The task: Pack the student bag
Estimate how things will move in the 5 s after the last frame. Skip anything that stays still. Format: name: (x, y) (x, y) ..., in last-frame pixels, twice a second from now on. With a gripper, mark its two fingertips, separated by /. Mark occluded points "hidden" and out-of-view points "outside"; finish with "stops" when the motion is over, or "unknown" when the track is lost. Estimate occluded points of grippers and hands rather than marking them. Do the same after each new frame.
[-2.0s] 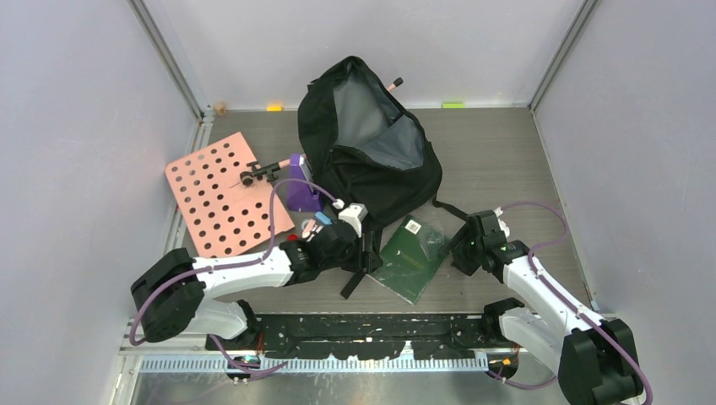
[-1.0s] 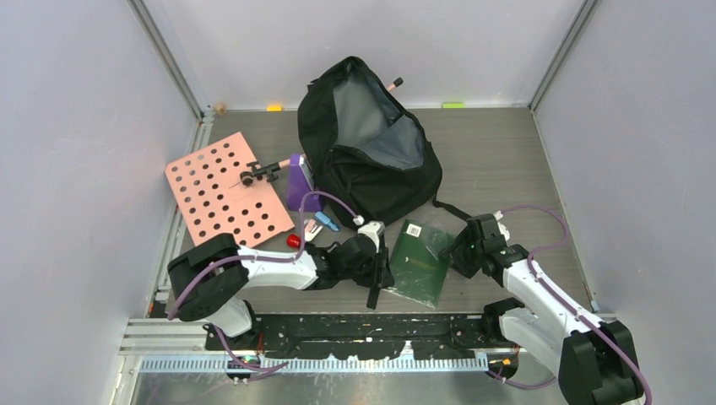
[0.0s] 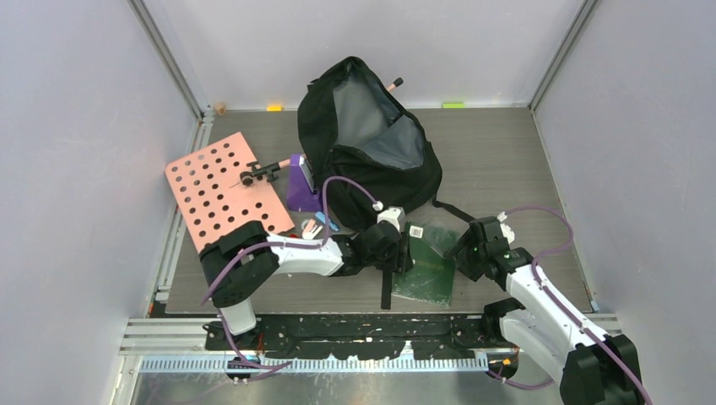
green shrink-wrapped book: (426, 264) (427, 261) (427, 259) (420, 259) (412, 260) (398, 260) (379, 261) (370, 262) (365, 264) (368, 262) (375, 259)
robot's left gripper: (397, 261)/(411, 264) (404, 257)/(425, 258) (403, 254)/(422, 253) (416, 242)/(431, 242) (381, 253)/(402, 254) (352, 269)/(376, 270) (339, 272)/(356, 272) (330, 282)/(343, 280) (331, 283)/(342, 280) (339, 287)/(349, 286) (359, 283)/(367, 282)
robot's right gripper: (446, 255)/(459, 268) (446, 257)/(459, 270) (443, 255)/(455, 268) (432, 253)/(441, 266) (433, 258)/(446, 272) (410, 270)/(418, 275) (395, 271)/(403, 275) (385, 270)/(391, 274) (385, 270)/(390, 274) (390, 266)/(395, 269) (398, 256)/(404, 260)

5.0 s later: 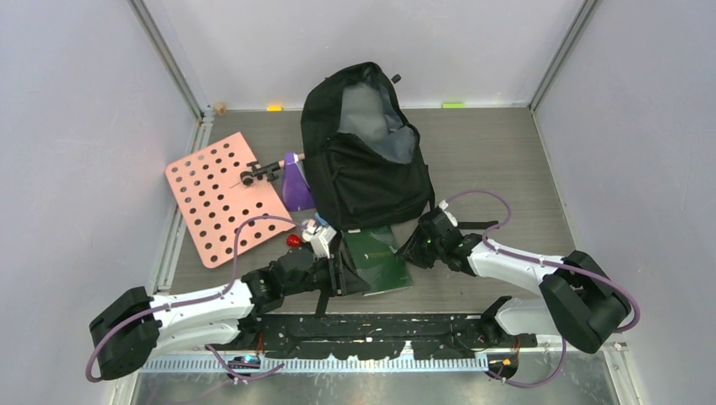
green shrink-wrapped book: (376, 258) (368, 269) (368, 269) (366, 266) (365, 264) (372, 267) (383, 269) (398, 267) stops
robot's left gripper: (360, 283)/(368, 282) (375, 262)/(382, 262) (335, 276)/(357, 271) (337, 281)/(360, 273) (337, 273)/(359, 267) (338, 273)/(358, 269) (357, 287)/(374, 287) (372, 272)/(389, 273) (403, 275)/(416, 279) (360, 251)/(386, 252) (365, 260)/(389, 261)
robot's right gripper: (398, 256)/(404, 260) (389, 262)/(396, 267) (396, 269)/(412, 276) (382, 281)/(398, 288) (385, 289)/(393, 294) (388, 290)/(393, 294) (409, 298)/(414, 301) (406, 297)/(422, 304) (400, 283)/(421, 290) (414, 256)/(441, 265) (408, 255)/(426, 262)

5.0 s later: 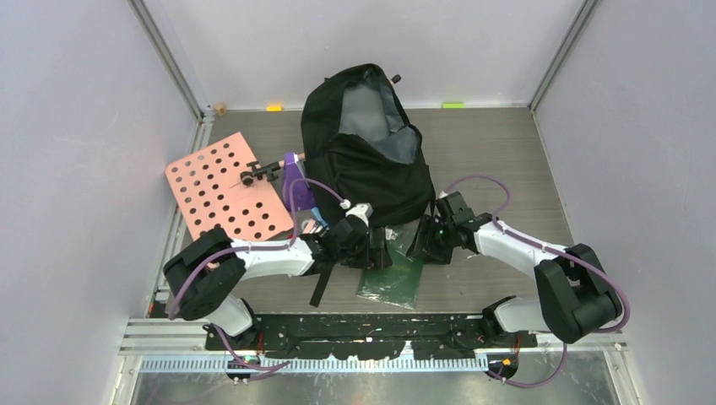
green shrink-wrapped book: (394, 265) (396, 266) (398, 266) (398, 266) (398, 266) (391, 277) (383, 291) (382, 292) (381, 293) (380, 283) (380, 273)
robot's left gripper: (366, 260)/(390, 261) (364, 257)/(389, 258) (368, 254)/(392, 256) (367, 247)/(392, 249) (359, 258)/(383, 261) (346, 269)/(372, 270) (328, 291)/(356, 289) (338, 309)/(364, 301) (339, 299)/(361, 293) (336, 274)/(357, 274) (341, 262)/(362, 264)
robot's right gripper: (408, 255)/(424, 262) (418, 257)/(419, 258) (436, 259)/(437, 259) (419, 232)/(445, 237) (402, 220)/(424, 222) (401, 246)/(420, 250) (407, 265)/(430, 271) (399, 275)/(422, 279) (404, 280)/(424, 287) (403, 281)/(419, 289) (405, 283)/(419, 291)

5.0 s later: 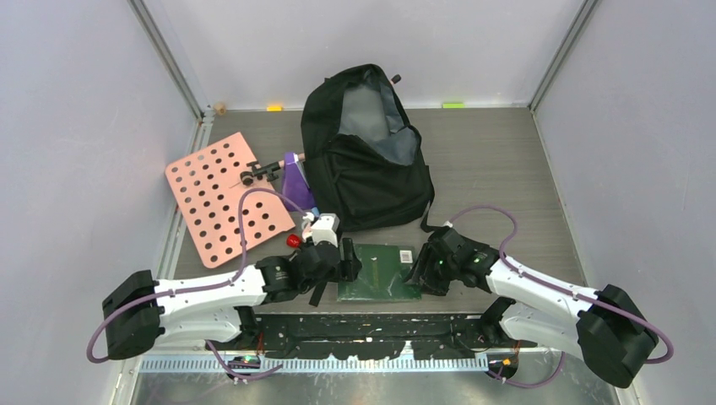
green shrink-wrapped book: (379, 273) (390, 267) (401, 261) (392, 235) (384, 212) (384, 213) (391, 208) (385, 215) (377, 223) stops
robot's left gripper: (341, 263)/(362, 265) (356, 252)/(378, 255) (398, 227)/(418, 231) (389, 218)/(413, 226) (347, 219)/(375, 220) (354, 235)/(373, 231) (379, 228)/(381, 228) (365, 232)/(367, 232) (357, 239)/(359, 239) stops
robot's right gripper: (405, 283)/(419, 291) (410, 291)/(424, 300) (403, 292)/(415, 301) (387, 254)/(398, 262) (379, 243)/(397, 253) (384, 242)/(403, 251) (388, 243)/(407, 252) (422, 198)/(448, 208) (399, 217)/(419, 224) (387, 209)/(398, 215) (383, 207)/(391, 213)

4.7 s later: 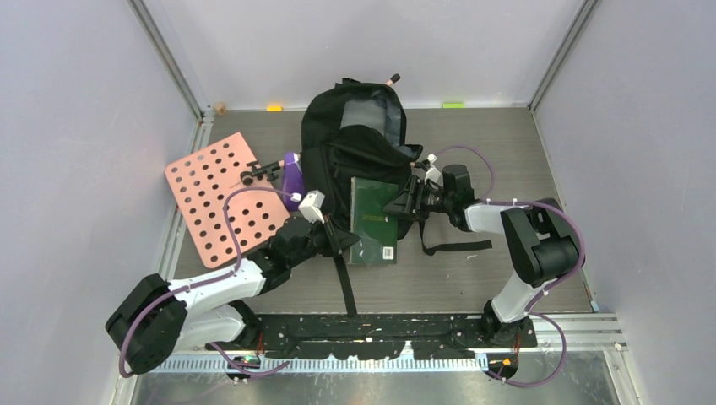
green shrink-wrapped book: (374, 222) (371, 219) (366, 215) (362, 223) (360, 230) (379, 214) (414, 180) (449, 146) (458, 141) (457, 135) (440, 123)
black backpack: (358, 162) (356, 163) (361, 178) stops
robot's left gripper: (355, 237)/(357, 237) (352, 234)/(354, 234) (349, 240)/(351, 240) (348, 253)/(350, 253) (349, 258)/(350, 258) (346, 255)/(347, 256) (322, 188)/(347, 201) (344, 150)/(368, 171) (386, 134)/(401, 167) (399, 158)/(402, 168) (389, 171)/(389, 171)
robot's right gripper: (383, 210)/(392, 215) (385, 204)/(391, 210) (387, 194)/(391, 195) (377, 208)/(382, 206) (371, 212)/(377, 210) (365, 240)/(366, 239) (391, 197)/(394, 196) (445, 145)/(451, 145) (455, 142)/(461, 142) (454, 141)/(461, 141) (427, 123)/(433, 122)

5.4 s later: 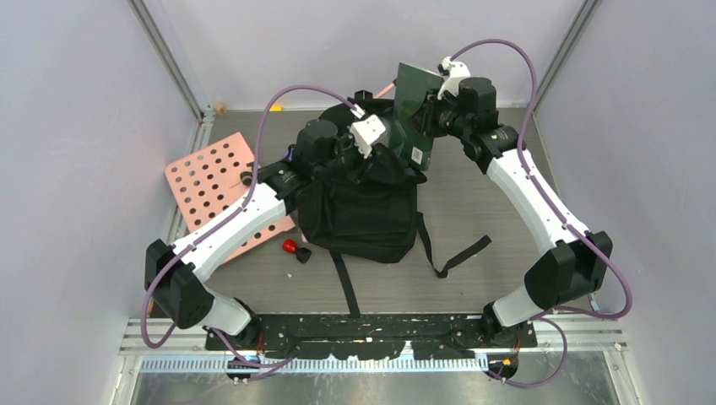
green shrink-wrapped book: (416, 116) (400, 133) (392, 141) (390, 144) (386, 138) (380, 132) (376, 144) (376, 142) (377, 142) (377, 146) (375, 151)
robot's left gripper: (373, 152)/(381, 163) (348, 136)/(373, 135) (345, 166)/(369, 160) (336, 180)/(358, 174) (352, 173)/(352, 172) (349, 143)/(349, 143) (344, 134)/(344, 134) (334, 129)/(334, 129) (339, 123)/(339, 123) (342, 155)/(343, 155) (344, 160)/(344, 160)
robot's right gripper: (412, 120)/(417, 119) (395, 136)/(398, 136) (385, 152)/(388, 153) (385, 150)/(388, 151) (384, 132)/(388, 132) (374, 140)/(377, 141) (373, 159)/(388, 159) (416, 133)/(442, 129) (408, 168)/(431, 166) (404, 116)/(423, 116) (394, 124)/(398, 125)

